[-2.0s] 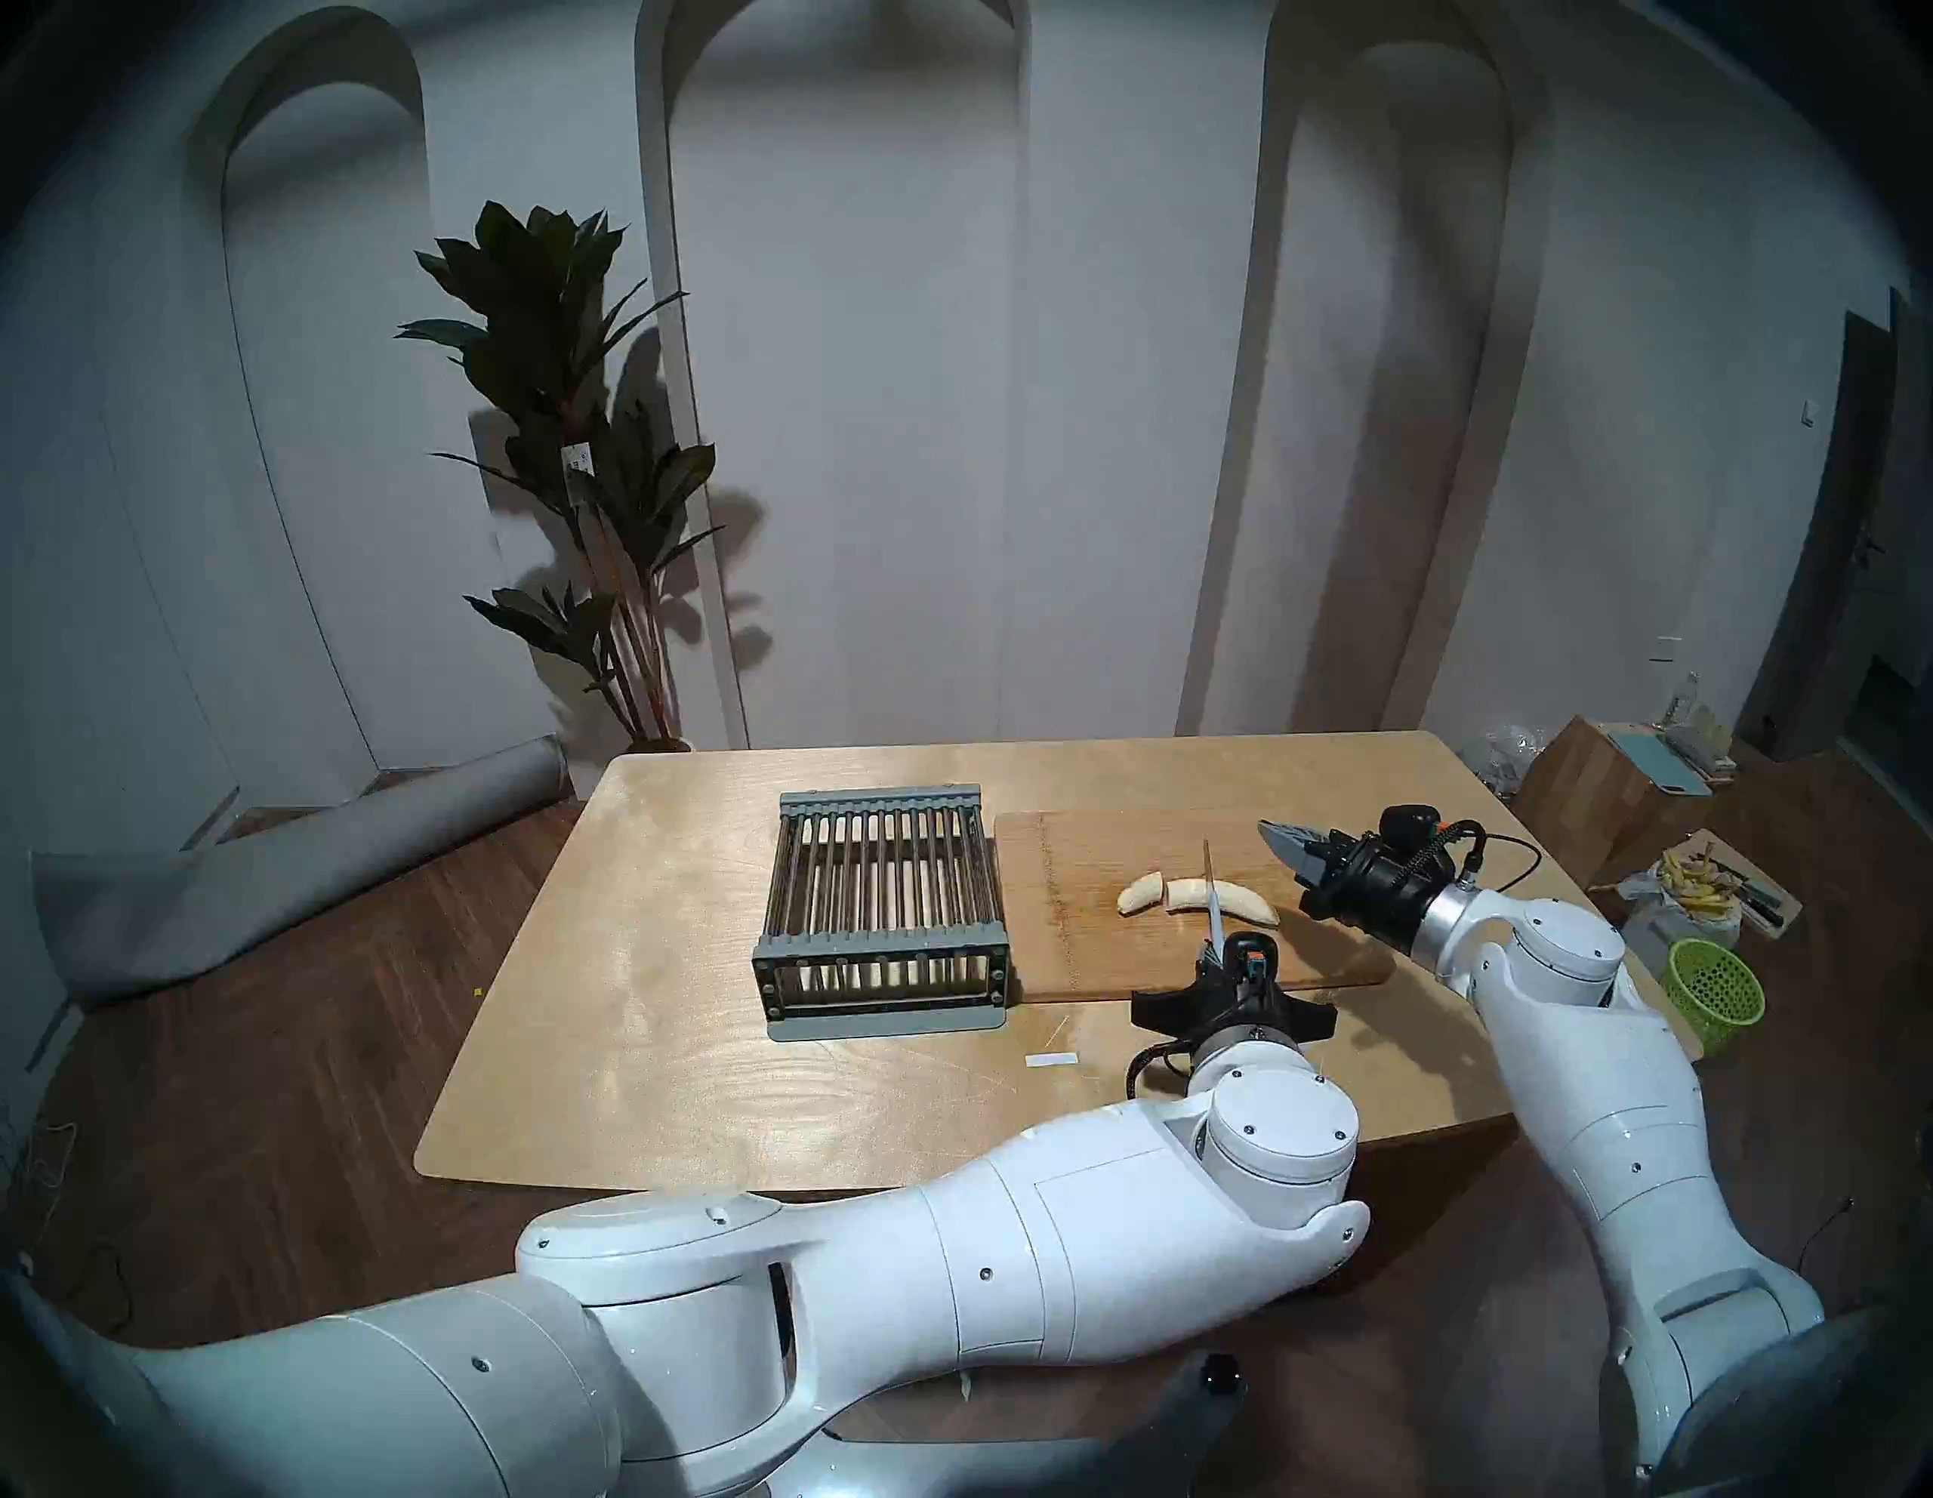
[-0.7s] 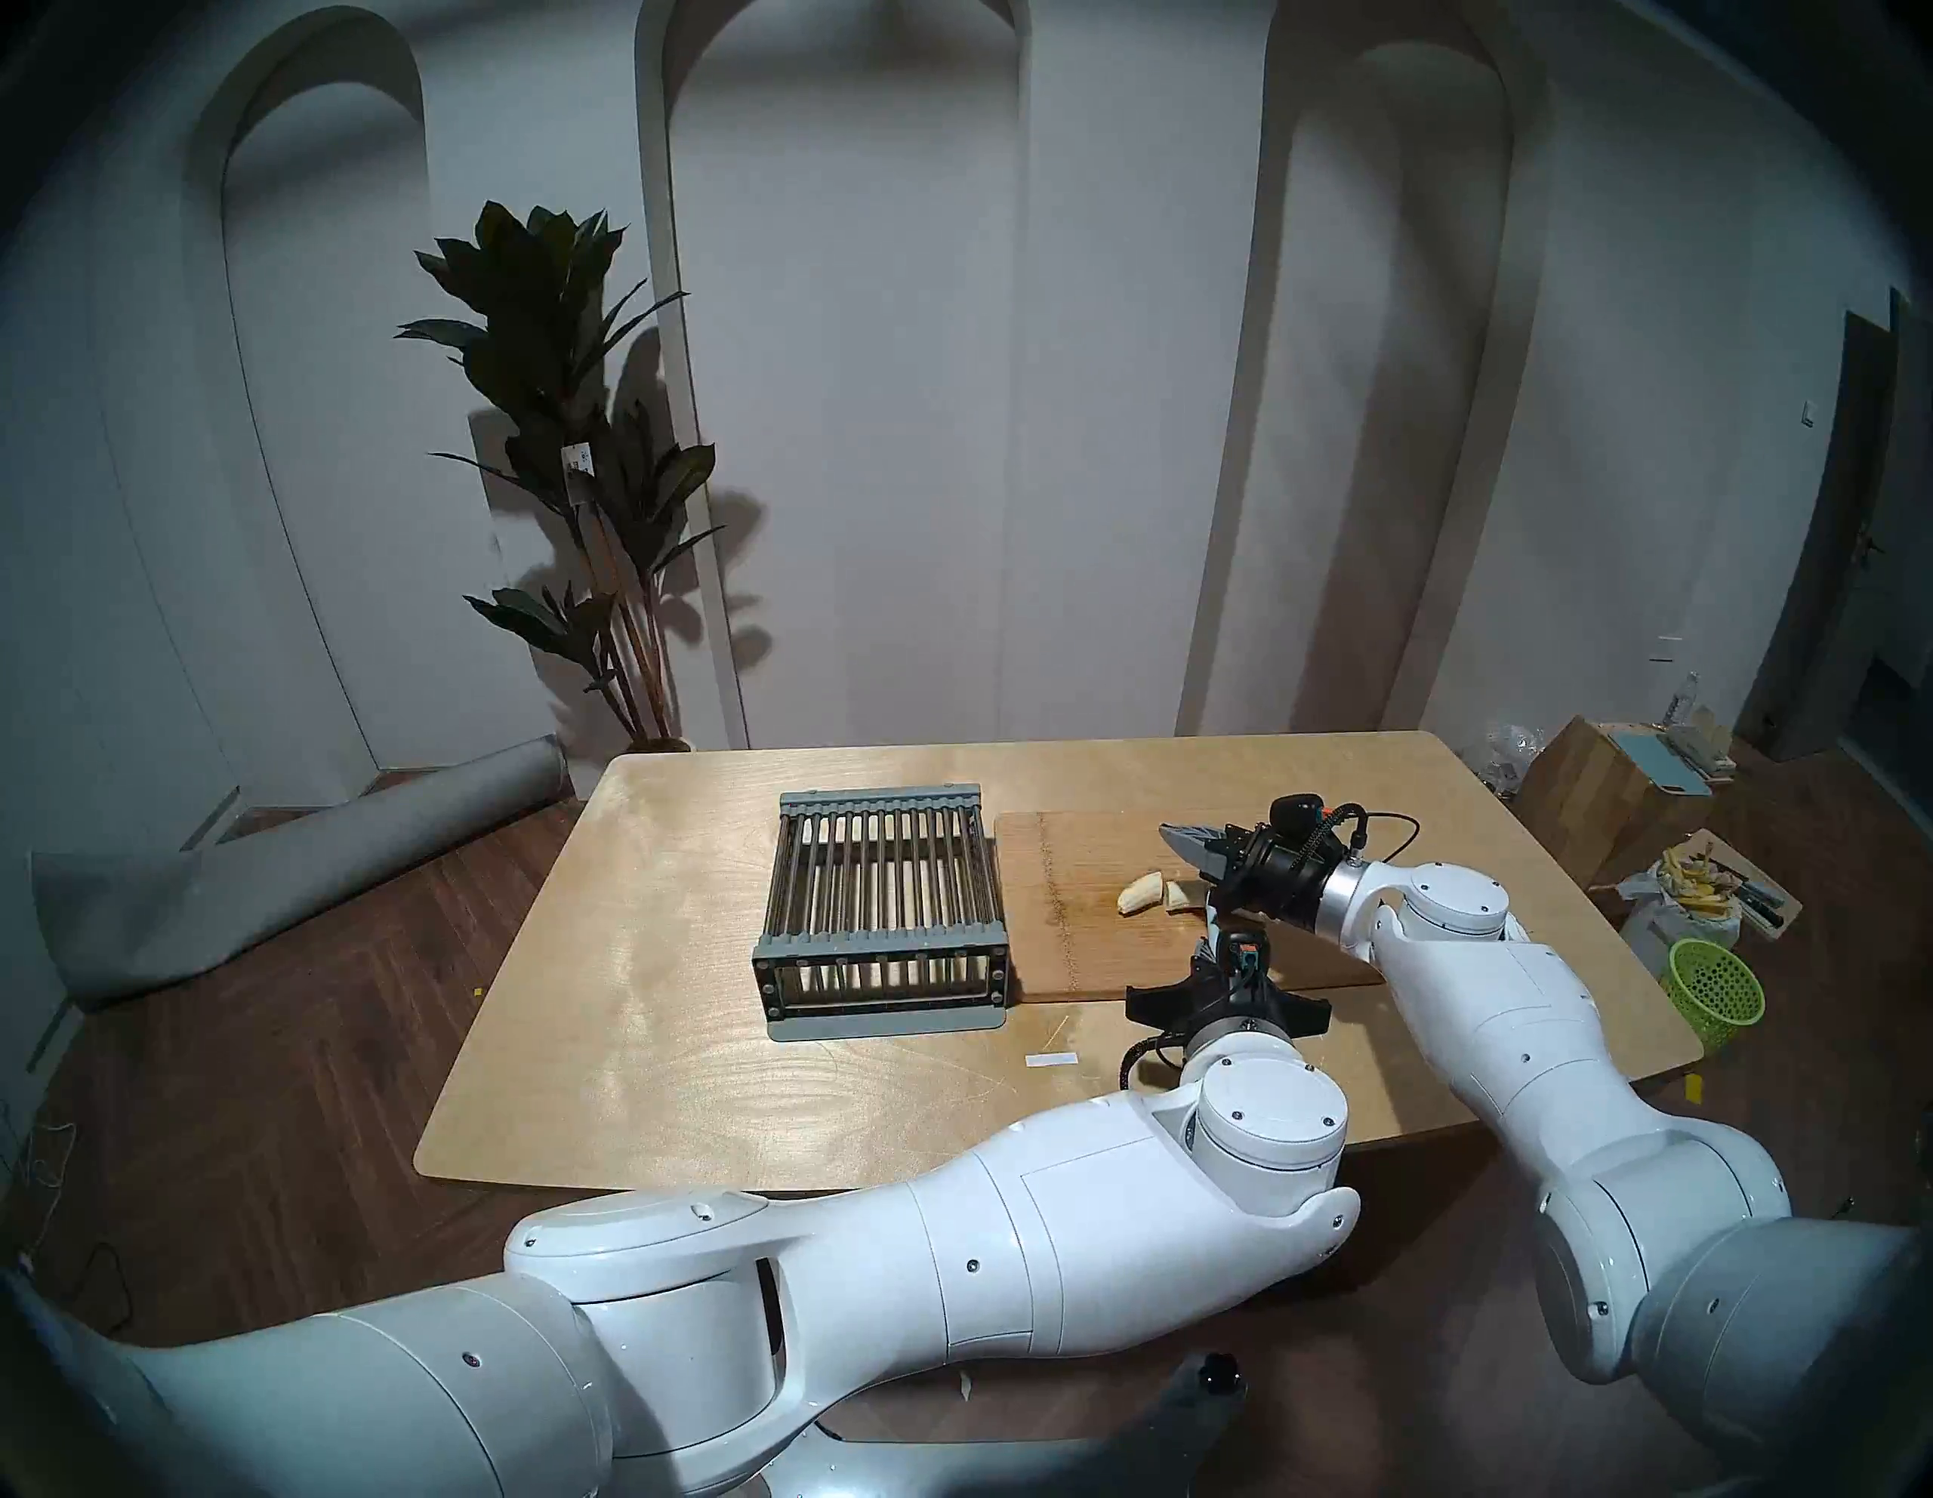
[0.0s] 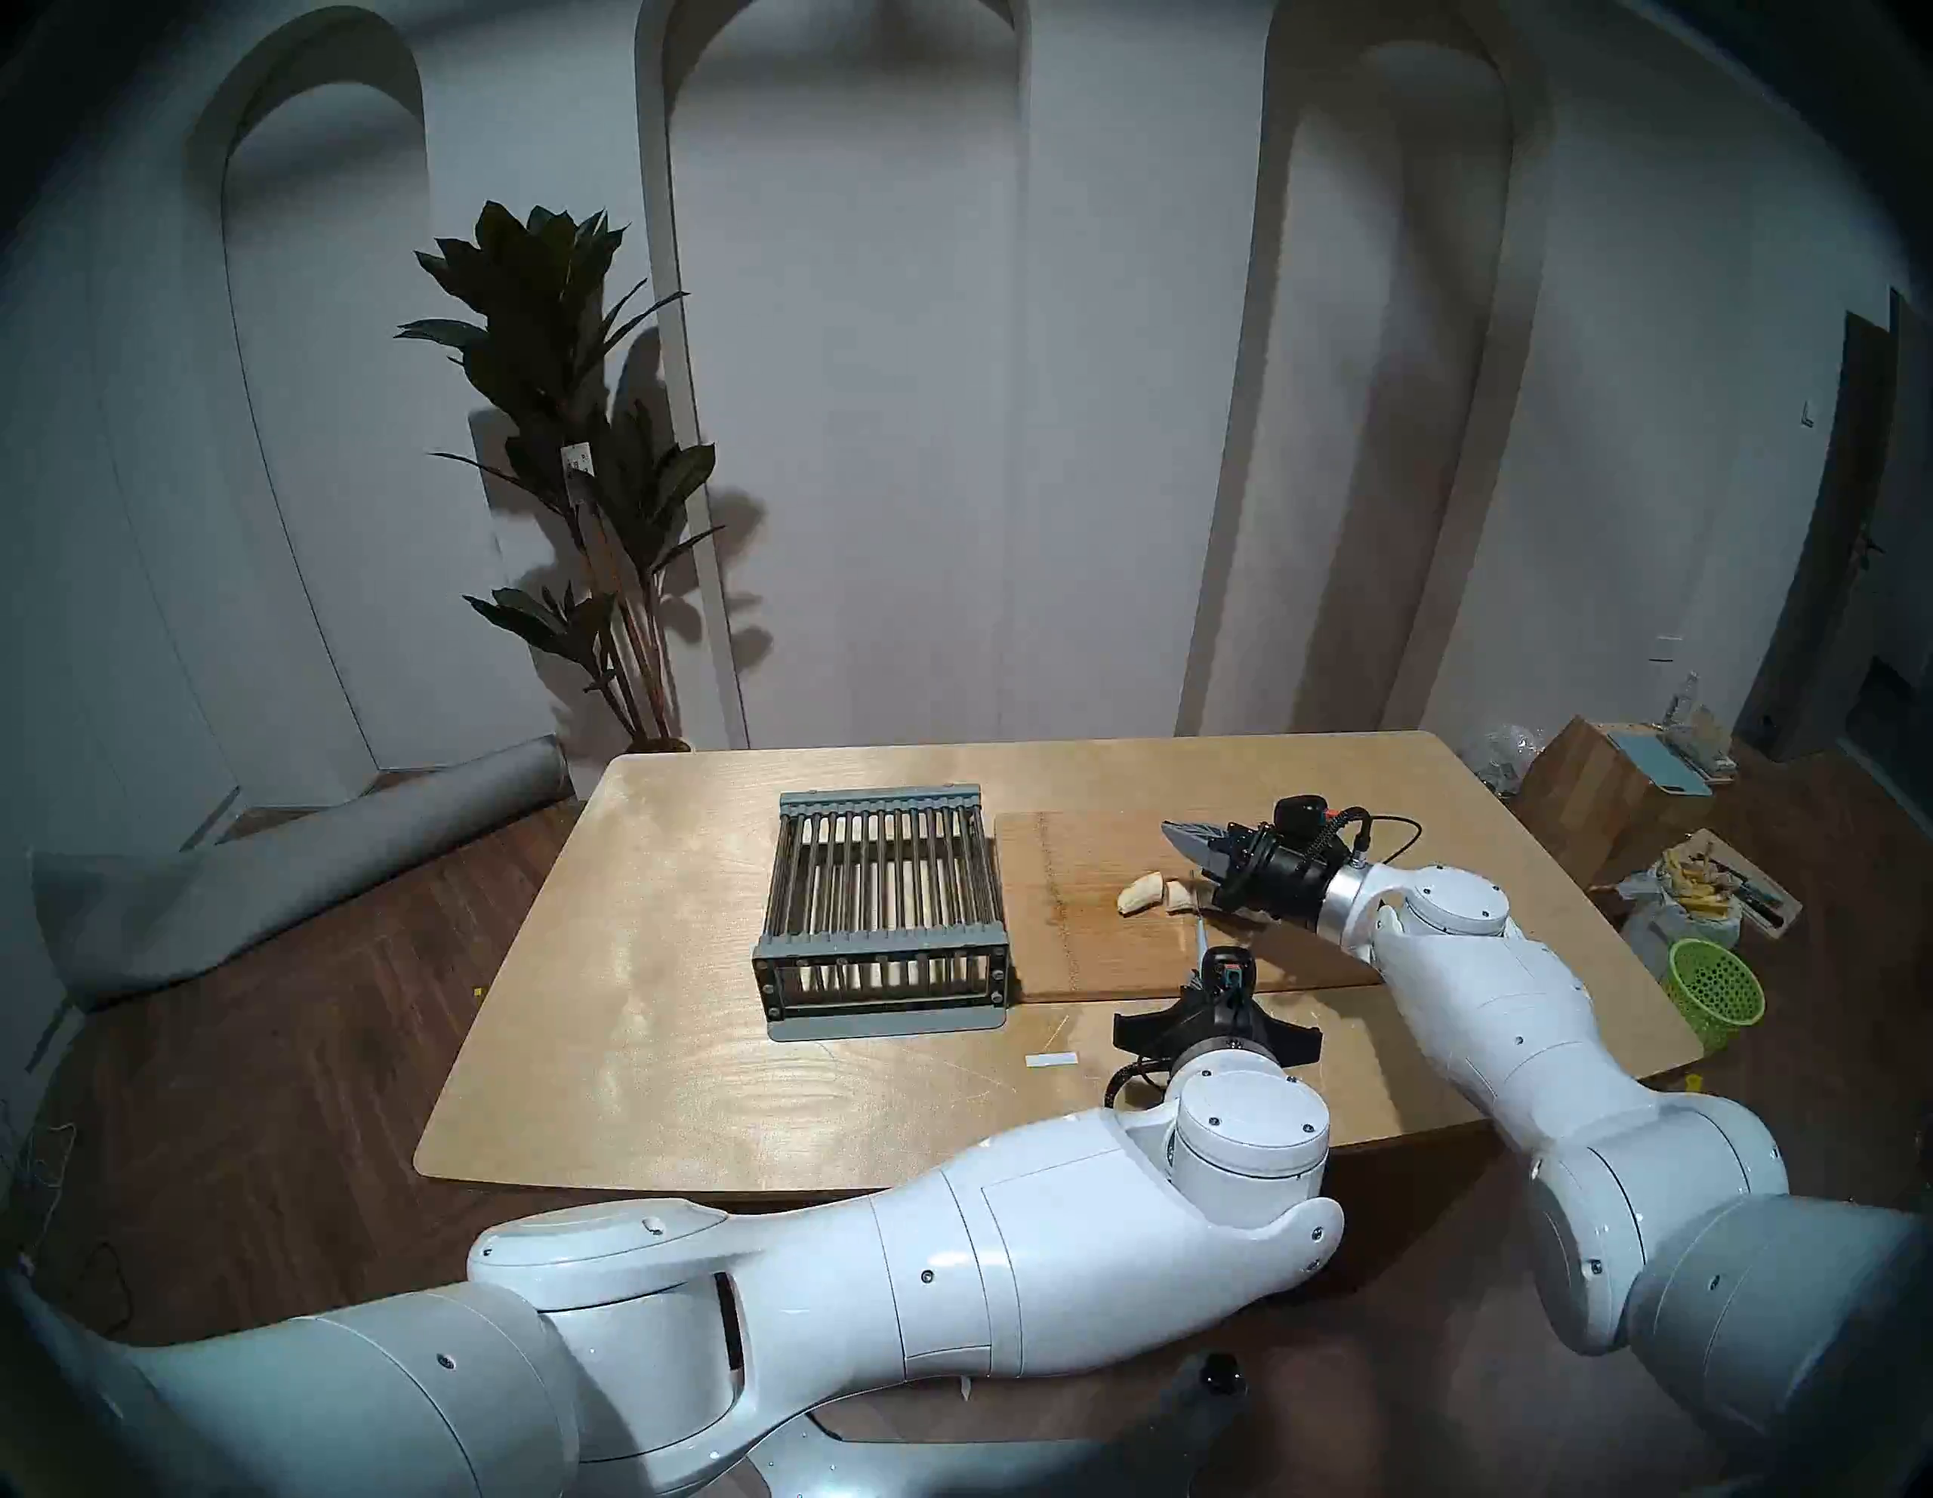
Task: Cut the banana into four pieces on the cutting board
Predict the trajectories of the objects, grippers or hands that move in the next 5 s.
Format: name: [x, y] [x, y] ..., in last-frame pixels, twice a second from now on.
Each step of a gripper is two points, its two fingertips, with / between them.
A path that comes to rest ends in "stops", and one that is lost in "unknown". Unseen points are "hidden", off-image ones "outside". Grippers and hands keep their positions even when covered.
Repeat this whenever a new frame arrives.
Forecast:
knife with light blue handle: [1202, 933] [1224, 938] [1232, 915] [1263, 894] [1275, 922] [1260, 909] [1255, 902] [1262, 916] [1255, 918] stops
robot's left gripper: [1199, 985]/[1202, 985] [1223, 991]/[1225, 991] [1222, 963]/[1225, 963] [1266, 931]/[1269, 931] [1273, 992]/[1276, 992] [1244, 937]/[1247, 937] [1251, 954]/[1254, 955] [1252, 967]/[1255, 967] [1246, 971]/[1248, 971] [1240, 971]/[1243, 972] [1230, 973]/[1233, 973]
robot's right gripper: [1153, 829]/[1152, 830] [1156, 814]/[1155, 814] [1172, 731]/[1171, 733] [1233, 734]/[1232, 735] [1257, 769]/[1256, 771] [1257, 784]/[1256, 785] [1223, 809]/[1222, 810] [1203, 826]/[1202, 828] [1194, 832]/[1192, 833] [1185, 832]/[1184, 833] [1177, 850]/[1176, 851]

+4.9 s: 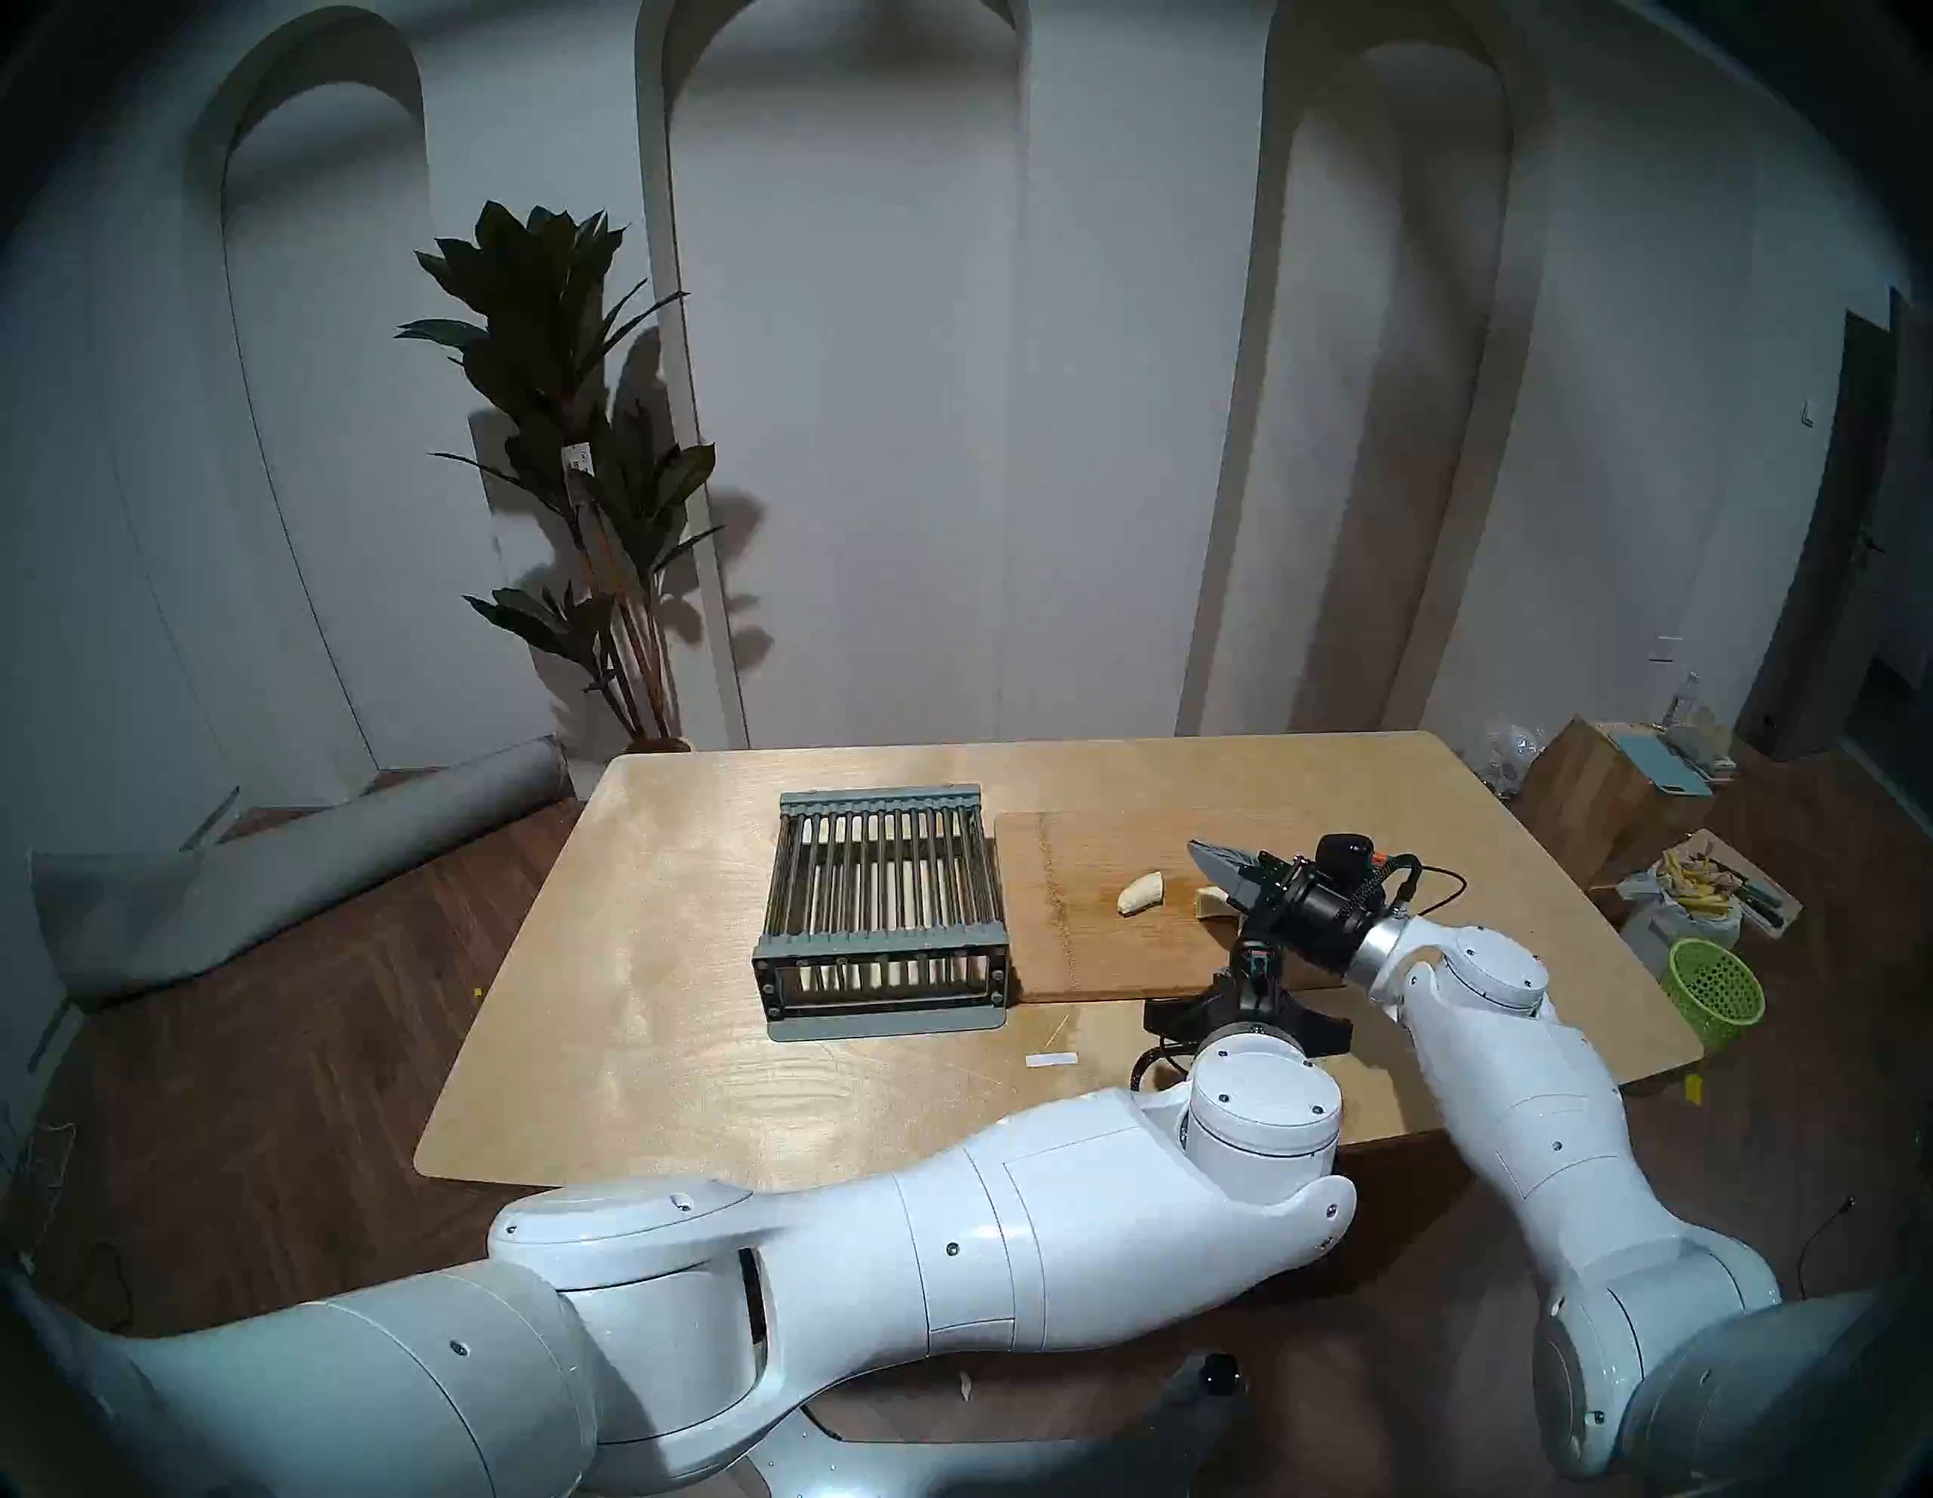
knife with light blue handle: [1244, 924] [1234, 924] [1223, 924] [1220, 921] [1217, 921] [1223, 900] [1253, 873] [1281, 909] [1275, 922] stops
short banana chunk: [1214, 903] [1214, 903] hidden hidden hidden hidden [1220, 861] stops
robot's left gripper: [1231, 973]/[1234, 973] [1223, 972]/[1226, 973] [1213, 972]/[1216, 972] [1213, 980]/[1215, 980] [1214, 984]/[1217, 984] [1222, 943]/[1225, 943] [1253, 913]/[1256, 913] [1277, 962]/[1280, 962] [1259, 969]/[1262, 969] stops
robot's right gripper: [1178, 849]/[1177, 850] [1167, 864]/[1166, 864] [1154, 873]/[1153, 874] [1150, 883]/[1149, 884] [1153, 886]/[1151, 888] [1157, 844]/[1155, 845] [1182, 795]/[1180, 795] [1208, 808]/[1207, 810] [1215, 828]/[1214, 829] [1219, 837]/[1217, 838] [1199, 863]/[1197, 864]

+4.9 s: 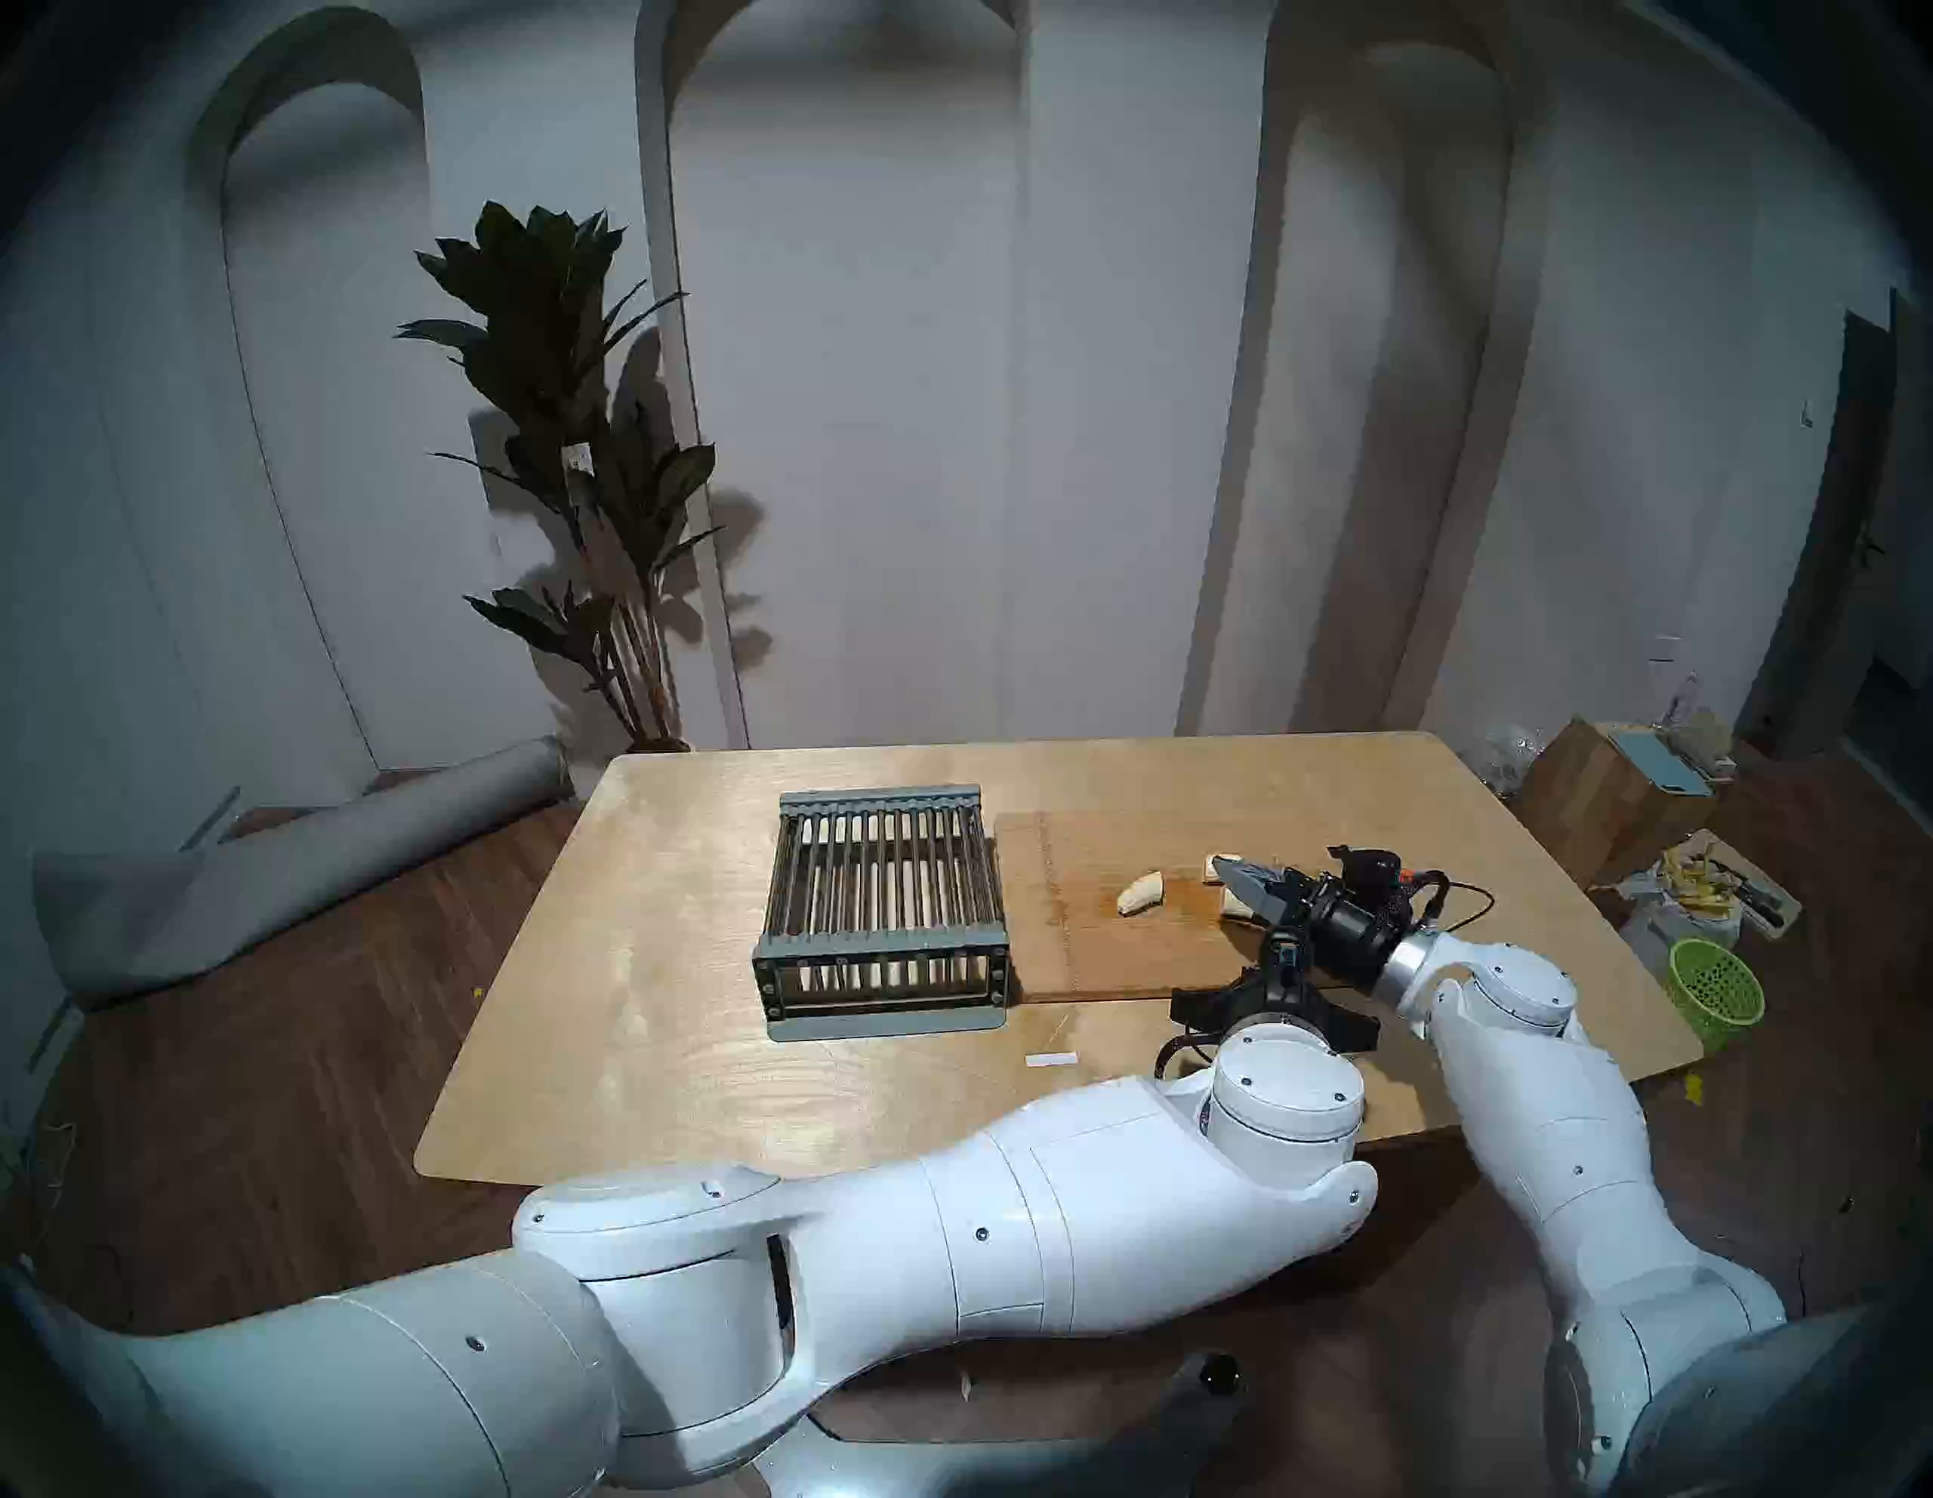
robot's left gripper: [1261, 967]/[1264, 968] [1251, 967]/[1254, 967] [1248, 972]/[1251, 973] [1246, 991]/[1249, 992] [1241, 998]/[1244, 999] [1241, 994]/[1244, 994] [1223, 969]/[1226, 969] [1231, 975]/[1234, 976] [1240, 986]/[1242, 986] [1238, 989]/[1240, 990] [1228, 962]/[1231, 962]
robot's right gripper: [1202, 863]/[1201, 864] [1191, 857]/[1189, 858] [1191, 862]/[1190, 863] [1195, 872]/[1194, 873] [1198, 880]/[1197, 880] [1200, 873]/[1198, 873] [1203, 867]/[1202, 867] [1223, 885]/[1222, 885] [1235, 899]/[1234, 899] [1228, 903]/[1227, 904] [1217, 889]/[1215, 889]

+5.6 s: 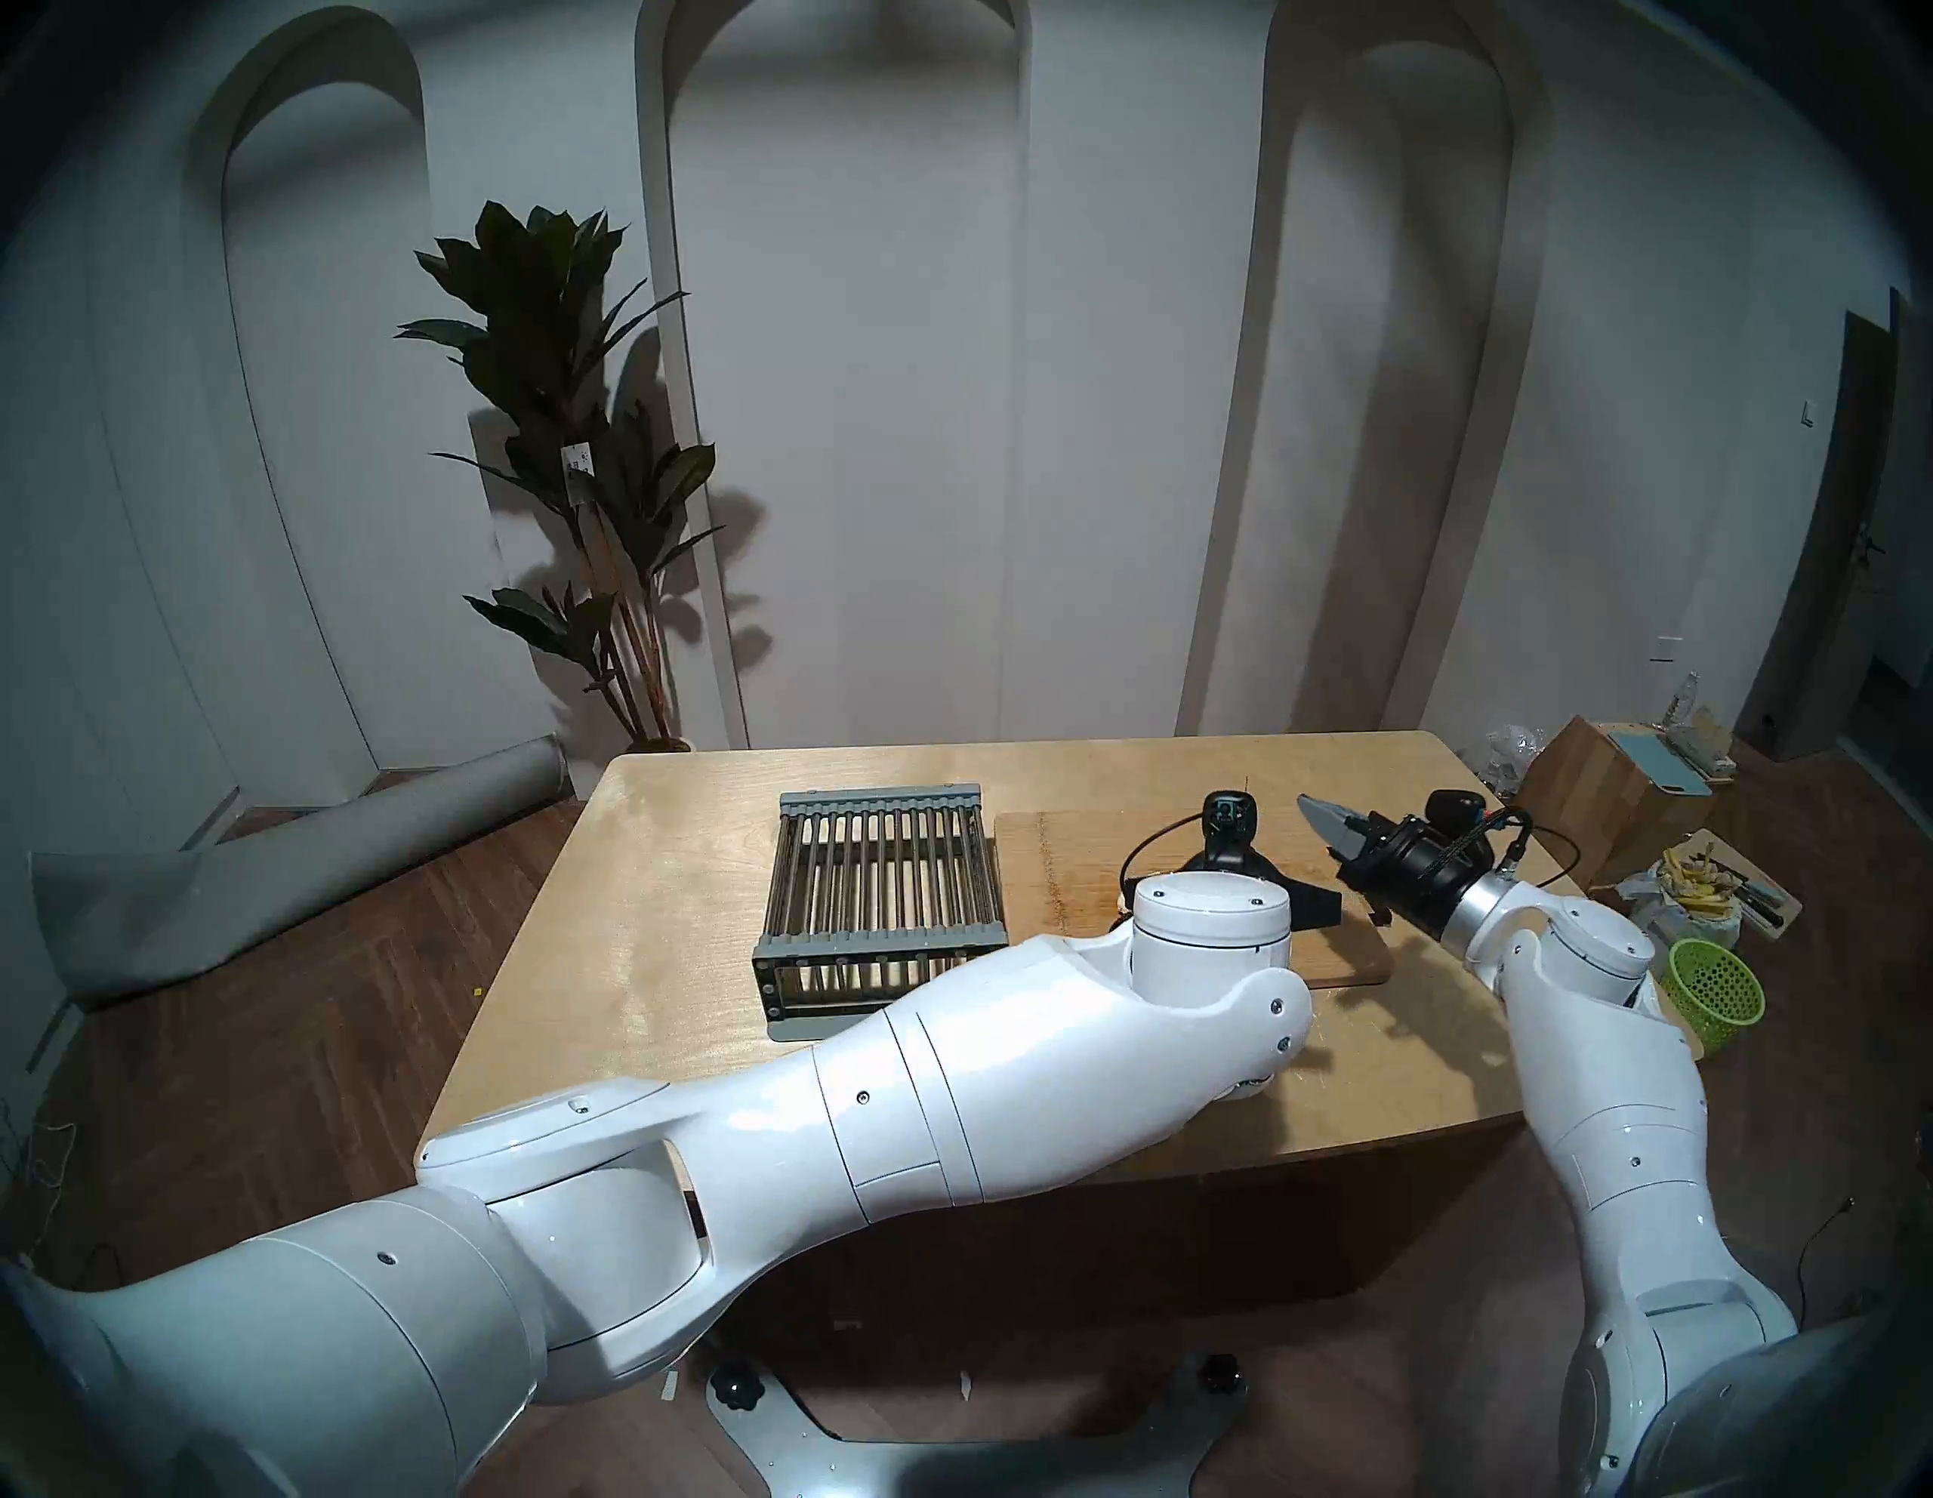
knife with light blue handle: [1238, 837] [1180, 804] [1087, 773] [1043, 783] [1030, 801] [964, 821] [934, 847] [918, 867] [921, 878] [929, 876] [942, 861]
robot's left gripper: [1227, 867]/[1230, 867] [1159, 821]/[1161, 821] [1040, 769]/[1043, 769] [1003, 812]/[1006, 812] [1021, 837]/[1025, 837] [919, 861]/[922, 861] [888, 890]/[891, 891] [894, 916]/[897, 917] [894, 922]/[897, 923] [894, 928]/[896, 929] [905, 914]/[908, 915]
robot's right gripper: [1291, 797]/[1290, 797] [1440, 775]/[1438, 775] [1523, 863]/[1522, 863] [1517, 908]/[1515, 908] [1508, 918]/[1506, 918] [1508, 923]/[1506, 923] [1514, 922]/[1512, 922] [1587, 900]/[1534, 891] [1610, 883]/[1557, 871] stops

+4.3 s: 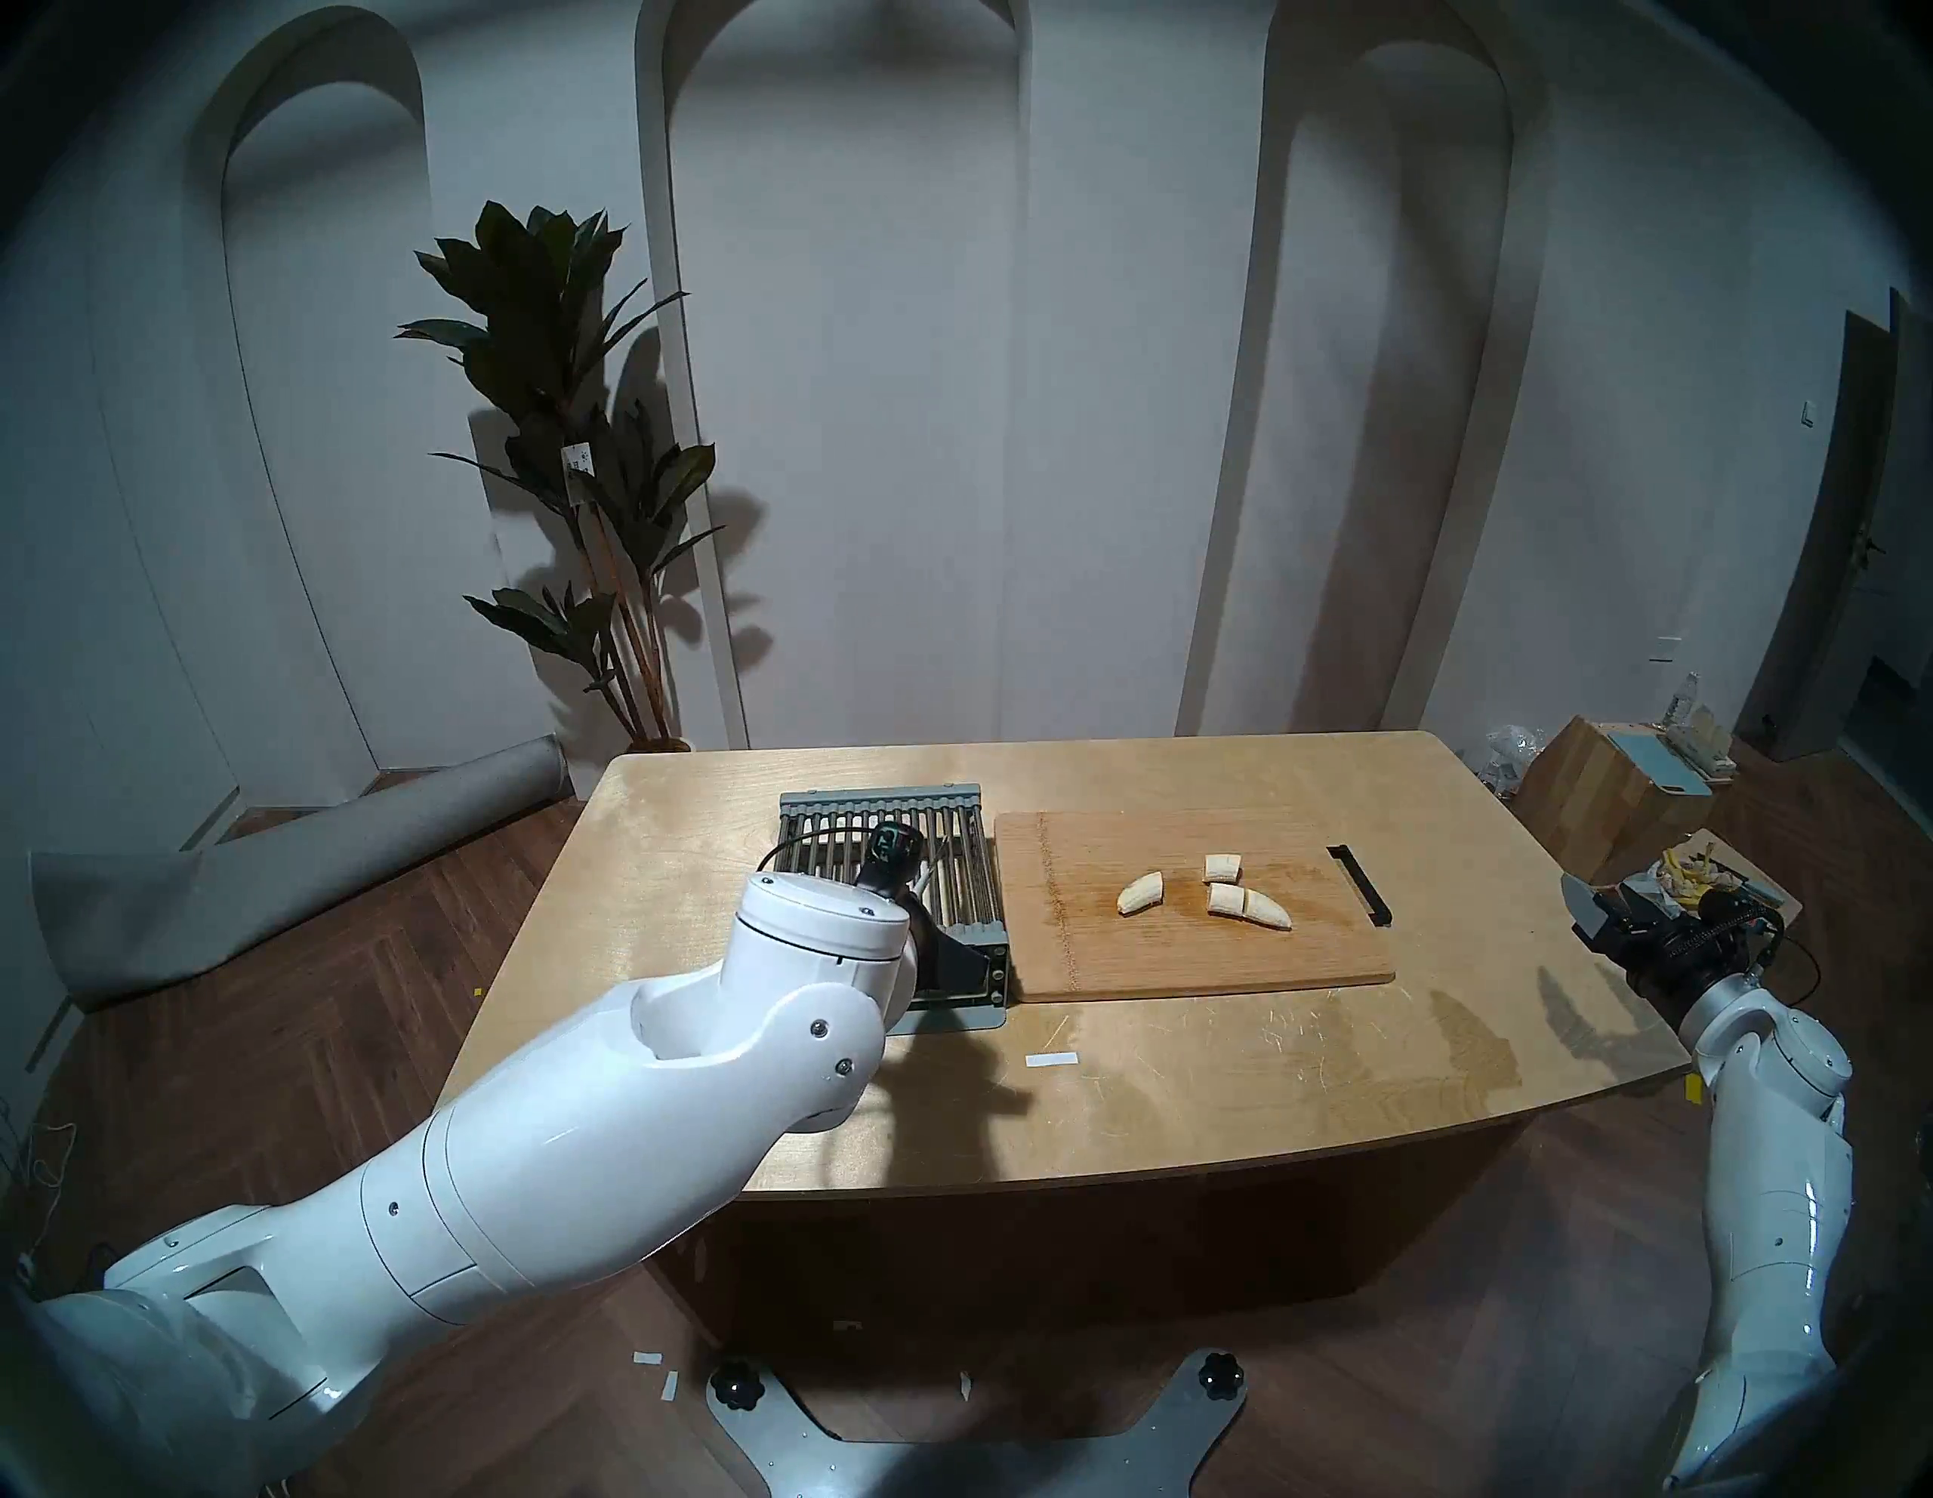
knife with light blue handle: [924, 882] [937, 867] [950, 852] [957, 839] [944, 831] [932, 827] [954, 835] [992, 838] [983, 826] hidden hidden
robot's left gripper: [895, 928]/[898, 929] [897, 920]/[899, 920] [927, 898]/[929, 899] [933, 875]/[936, 876] [910, 867]/[913, 868] [907, 873]/[911, 874] [909, 884]/[912, 885] [985, 882]/[988, 883] [987, 867]/[989, 867] [968, 869]/[970, 868] [1082, 920]/[1085, 918]
robot's right gripper: [1607, 881]/[1554, 870] [1606, 887]/[1553, 875] [1599, 894]/[1546, 882] [1589, 894]/[1536, 884] [1576, 894]/[1523, 884] [1564, 899]/[1511, 890] [1561, 898]/[1507, 890] [1552, 893]/[1497, 886] [1544, 884]/[1488, 879] [1535, 872]/[1479, 871] [1535, 849]/[1478, 854]

